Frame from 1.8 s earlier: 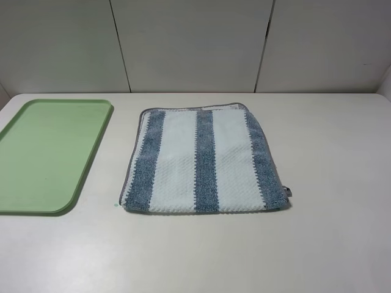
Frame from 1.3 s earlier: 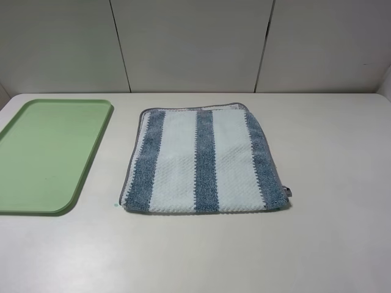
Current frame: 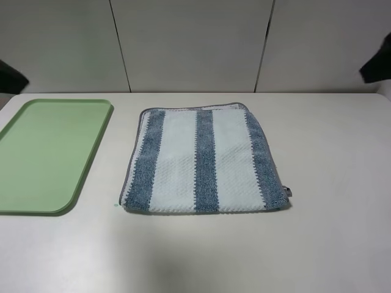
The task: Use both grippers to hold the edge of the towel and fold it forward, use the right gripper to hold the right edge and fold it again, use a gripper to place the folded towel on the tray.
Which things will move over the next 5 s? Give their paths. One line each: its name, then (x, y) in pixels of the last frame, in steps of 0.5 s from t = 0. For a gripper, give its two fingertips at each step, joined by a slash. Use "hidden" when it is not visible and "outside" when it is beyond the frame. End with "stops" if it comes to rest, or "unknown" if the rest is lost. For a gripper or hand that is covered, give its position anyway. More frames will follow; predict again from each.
left gripper: (24, 87)/(0, 34) (100, 156)/(88, 103) (118, 197)/(124, 145) (113, 215)/(125, 163) (112, 224)/(126, 172) (117, 226)/(130, 175) (121, 229)/(133, 179) (123, 232)/(135, 184) (124, 236)/(137, 188) (130, 223)/(138, 196) (134, 209)/(136, 203)
right gripper: (362, 77)/(384, 44) (289, 132)/(302, 101) (266, 172)/(268, 137) (270, 194)/(260, 151) (277, 212)/(264, 170) (277, 227)/(266, 186) (276, 231)/(265, 190) (276, 231)/(265, 190) (276, 231)/(265, 190) (270, 221)/(263, 195) (263, 206)/(260, 199)

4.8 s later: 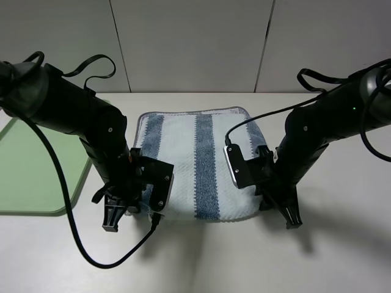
blue and white striped towel: (202, 165) (202, 166) (206, 174) (209, 183) (211, 184) (211, 182) (211, 181) (210, 180) (208, 179) stops
left gripper: (134, 211)/(136, 204) (134, 208)/(136, 202) (125, 214)/(128, 207) (116, 219)/(119, 212) (112, 211)/(114, 204) (115, 189)/(117, 182) (125, 179)/(128, 172) (132, 172)/(134, 166) (133, 160)/(135, 154) (135, 166)/(136, 139) (132, 175)/(132, 130)
right gripper: (263, 208)/(261, 201) (263, 203)/(260, 196) (281, 202)/(279, 195) (299, 201)/(298, 193) (305, 192)/(304, 184) (299, 179)/(298, 172) (290, 171)/(289, 164) (281, 165)/(280, 158) (272, 159)/(270, 152) (270, 165)/(266, 139) (270, 168)/(267, 128)

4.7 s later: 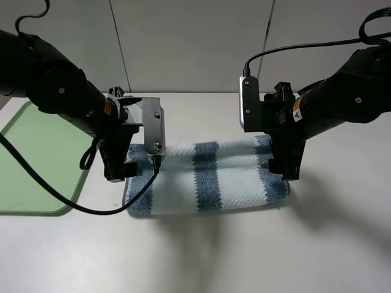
left gripper: (136, 175)/(137, 131) (129, 176)/(127, 128) (103, 134)/(69, 85) outside outside outside outside outside outside outside outside
right gripper: (272, 171)/(265, 131) (268, 166)/(269, 126) (270, 164)/(287, 130) (269, 157)/(300, 135) (268, 148)/(312, 139) (271, 152)/(319, 141) (273, 156)/(327, 144) (271, 159)/(329, 146) (254, 159)/(308, 145) (247, 160)/(294, 147) (255, 172)/(297, 160)

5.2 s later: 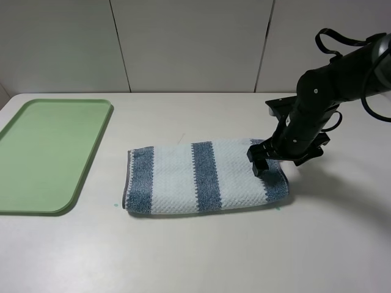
blue and white striped towel: (205, 178) (205, 178) (206, 178) (216, 177) (235, 175) (259, 173) (282, 171) (283, 172) (271, 174) (260, 174) (252, 171)
right gripper: (257, 175)/(298, 165) (257, 178)/(295, 169) (258, 177)/(289, 170) (267, 172)/(275, 170) (287, 165)/(295, 163) (312, 158)/(319, 155) (334, 152)/(341, 149) (330, 151)/(337, 148) (304, 151)/(311, 149) (283, 149)/(290, 147) (268, 142)/(275, 140)

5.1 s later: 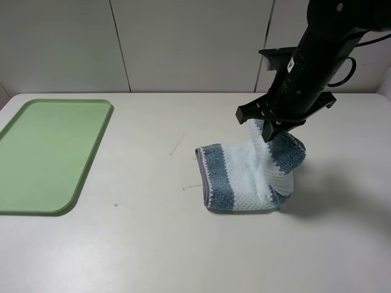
blue and white striped towel: (251, 171) (242, 175) (241, 176) (242, 174) stops
right gripper: (266, 141)/(273, 139) (246, 151)/(254, 149) (234, 156)/(259, 151) (250, 152)/(285, 141) (267, 148)/(310, 132) outside outside outside outside outside outside

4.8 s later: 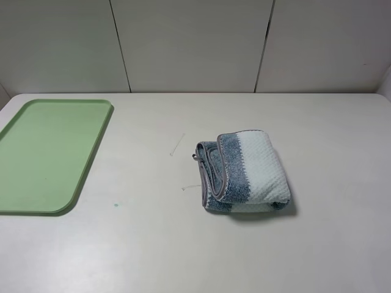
left gripper: outside outside outside (49, 126)/(108, 123) (138, 147)/(193, 145) (176, 163)/(230, 159) (187, 172)/(238, 166) (193, 177)/(242, 171) (202, 179)/(248, 173) (219, 180)/(230, 178) (219, 178)/(228, 176)

